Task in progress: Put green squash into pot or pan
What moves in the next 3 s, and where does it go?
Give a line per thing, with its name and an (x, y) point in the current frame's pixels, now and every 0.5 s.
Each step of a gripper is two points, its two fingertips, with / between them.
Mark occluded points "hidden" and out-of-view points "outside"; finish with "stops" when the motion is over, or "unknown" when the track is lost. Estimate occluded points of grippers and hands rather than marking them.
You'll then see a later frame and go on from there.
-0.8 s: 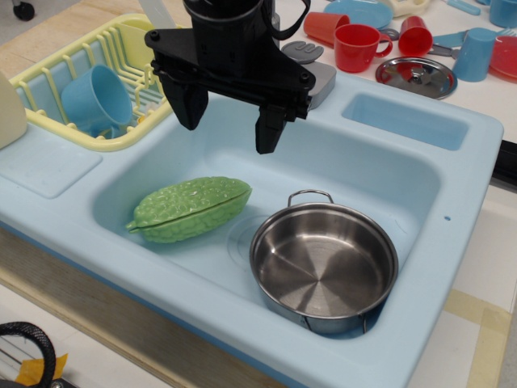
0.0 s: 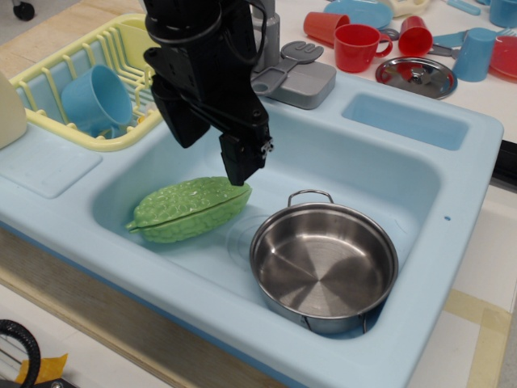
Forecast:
green squash: (190, 209) (190, 209) (190, 211) (190, 210) (184, 221) (235, 231) (286, 241)
black robot gripper: (185, 146)/(237, 184) (171, 169)/(217, 210) (171, 190)/(215, 229) (189, 186)/(225, 217) (186, 196)/(221, 226) (216, 187)/(262, 220) (246, 177)/(303, 214)

